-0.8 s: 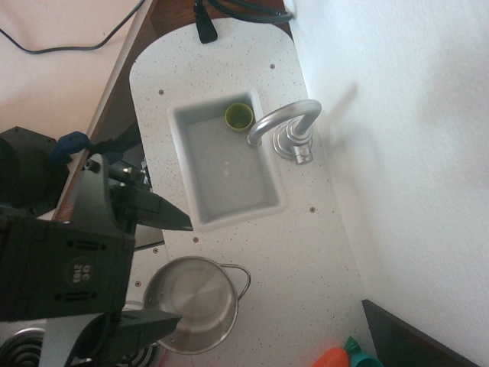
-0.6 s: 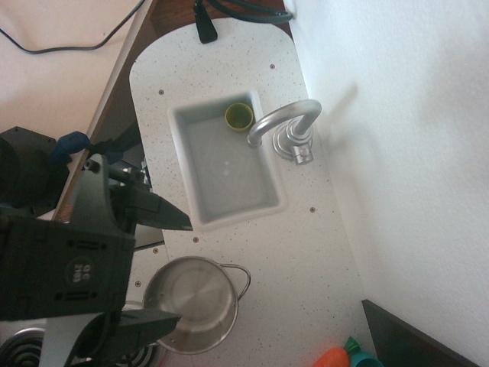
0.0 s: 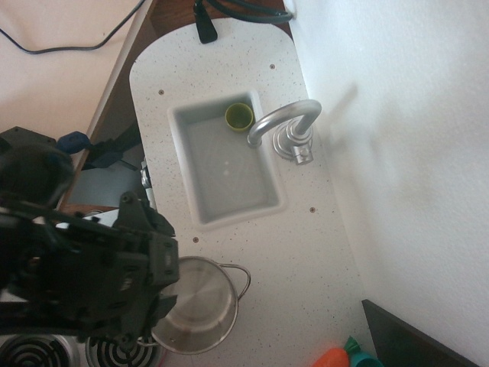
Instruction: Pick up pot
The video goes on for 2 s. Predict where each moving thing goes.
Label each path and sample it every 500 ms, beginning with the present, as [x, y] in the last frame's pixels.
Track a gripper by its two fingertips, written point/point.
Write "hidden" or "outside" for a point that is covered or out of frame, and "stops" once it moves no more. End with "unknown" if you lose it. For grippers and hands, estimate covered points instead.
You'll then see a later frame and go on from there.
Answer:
black robot gripper: [175, 233]/[176, 297] [181, 225]/[184, 282] [190, 228]/[189, 274] [193, 229]/[190, 271] [196, 237]/[191, 281]

